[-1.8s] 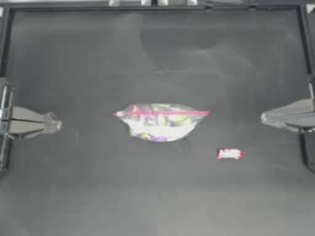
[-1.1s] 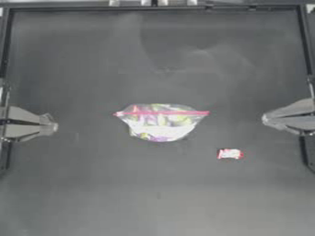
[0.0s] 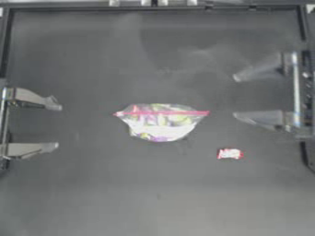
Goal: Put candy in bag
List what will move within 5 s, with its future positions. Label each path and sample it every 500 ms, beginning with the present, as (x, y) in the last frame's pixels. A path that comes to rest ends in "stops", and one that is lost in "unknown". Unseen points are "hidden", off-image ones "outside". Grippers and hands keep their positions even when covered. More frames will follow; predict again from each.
robot's right gripper: (244, 93) (203, 83) (166, 91) (143, 100) (131, 104) (124, 108) (121, 111) (121, 113) stops

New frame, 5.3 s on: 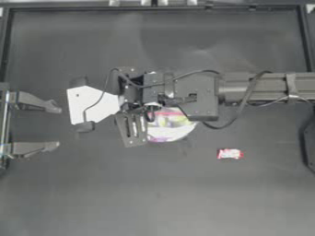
robot's left gripper: (46, 124) (47, 124) (50, 122) (58, 124) (83, 122) (101, 112) (109, 110) (111, 108) (113, 109) stops
robot's right gripper: (122, 114) (120, 114) (122, 113) (128, 113) (133, 113) stops

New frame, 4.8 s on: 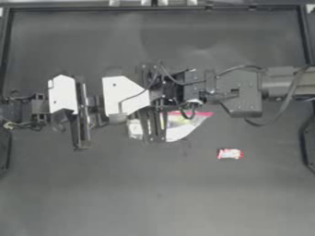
clear zip bag of candies with pink seal: (164, 123) (164, 123) (164, 124) (164, 124) (163, 124) (163, 125) (163, 126) (164, 128) (164, 131) stops
robot's left gripper: (114, 110) (115, 111) (115, 114) (115, 114) (115, 115) (114, 115) (114, 115) (113, 116) (111, 116) (110, 117) (109, 117)
robot's right gripper: (132, 112) (132, 112) (133, 113) (138, 115) (145, 115) (156, 116) (170, 115) (182, 116) (196, 114) (211, 112) (220, 112)

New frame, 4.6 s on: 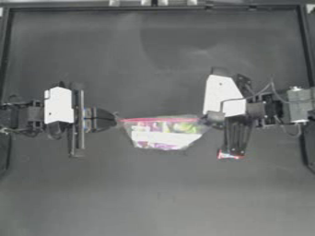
clear zip bag of candies with pink seal: (164, 132) (164, 132) (164, 131) (163, 131) (163, 128) (161, 131) (159, 133) (158, 136) (158, 138) stops
robot's left gripper: (109, 118) (109, 117) (109, 117) (110, 117) (114, 118) (114, 123) (114, 127) (116, 130) (118, 133) (120, 137) (121, 139)
robot's right gripper: (213, 112) (221, 112) (225, 112) (220, 112) (215, 112) (210, 120) (208, 124) (205, 127) (202, 130) (200, 135) (198, 137)

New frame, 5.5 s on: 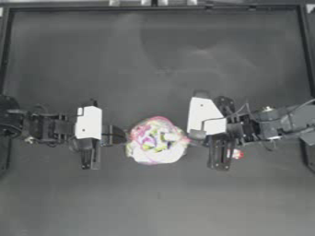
robot's right gripper: (198, 138) (196, 137) (201, 131) (222, 123) (237, 123) (247, 132) (248, 141) (243, 145) (234, 150) stops

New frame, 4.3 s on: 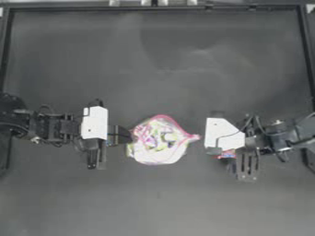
red and white wrapped candy bar: (230, 154) (230, 155) (230, 156) (230, 157) (226, 147) (199, 134) (173, 137) (164, 139) (164, 142) stops
robot's right gripper: (233, 151) (233, 150) (232, 153) (232, 151) (229, 138) (202, 124) (175, 126) (169, 130) (168, 129) (178, 121) (202, 121)

